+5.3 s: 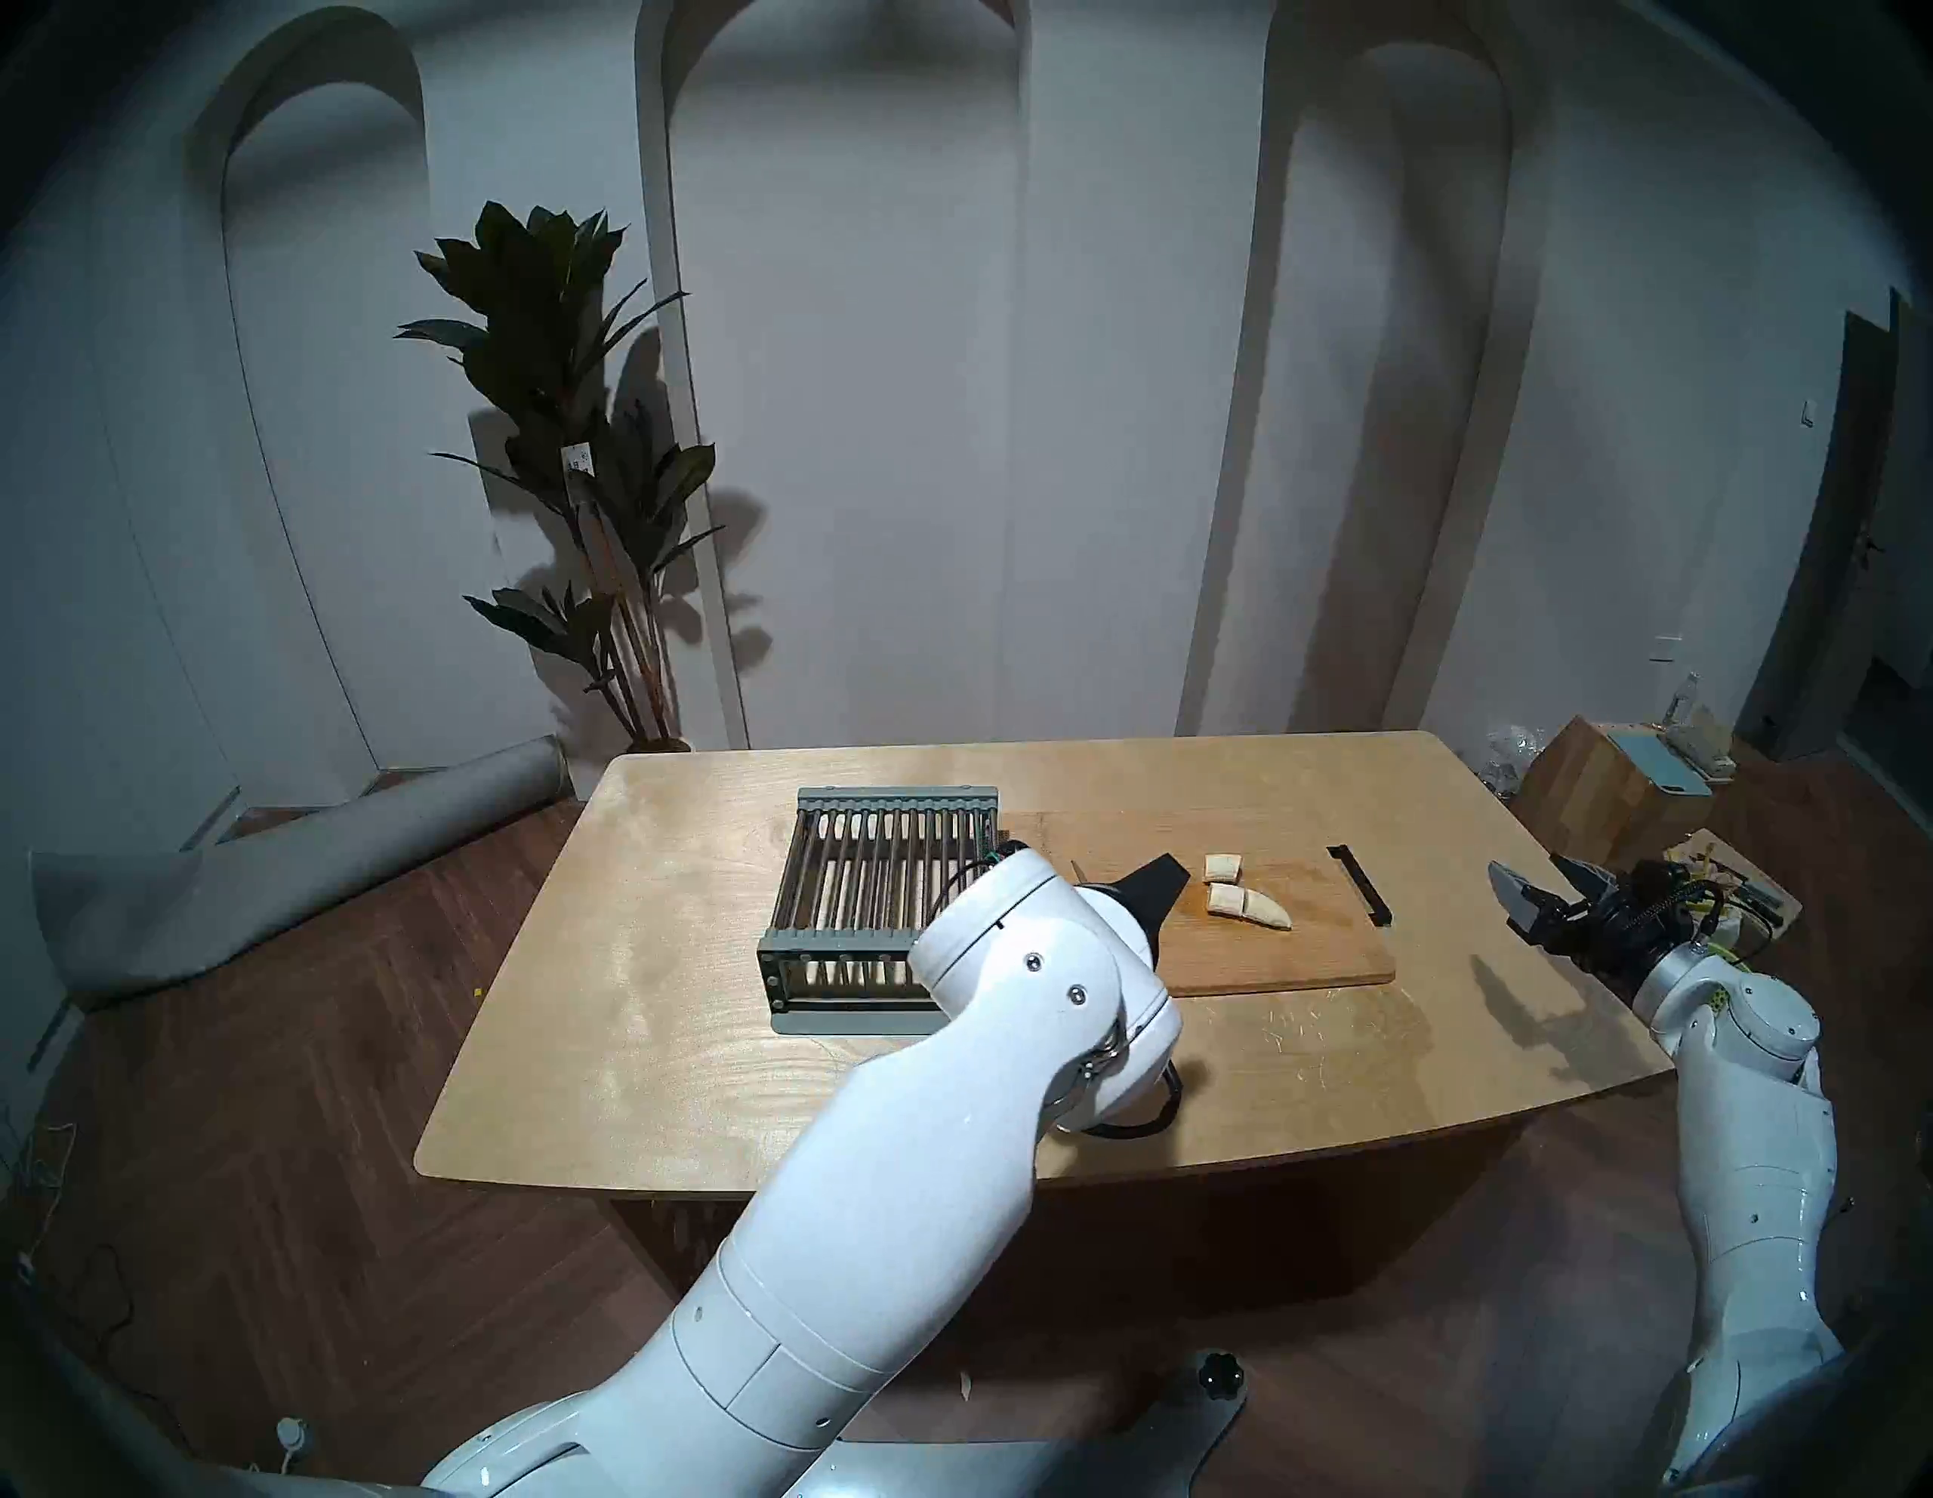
knife with light blue handle: hidden hidden hidden [1105, 870] [1096, 879] [1092, 882] [1099, 912] hidden hidden hidden [1099, 912]
robot's left gripper: [1102, 934]/[1104, 932] [1132, 905]/[1134, 903] [1112, 881]/[1113, 879] [1130, 885]/[1131, 883] [1109, 893]/[1110, 890] [1103, 887]/[1103, 885] [1081, 942]/[1111, 864] [1055, 881]/[1087, 801] [1032, 712]/[1093, 639] [897, 638]/[989, 603] [732, 634]/[827, 636]
robot's right gripper: [1537, 852]/[1479, 859] [1552, 871]/[1495, 880] [1564, 871]/[1506, 882] [1567, 868]/[1510, 877] [1577, 865]/[1519, 873] [1579, 867]/[1521, 874] [1584, 871]/[1525, 879] [1567, 873]/[1508, 880] [1549, 814]/[1491, 821] [1578, 741]/[1520, 746] [1629, 724]/[1570, 722]

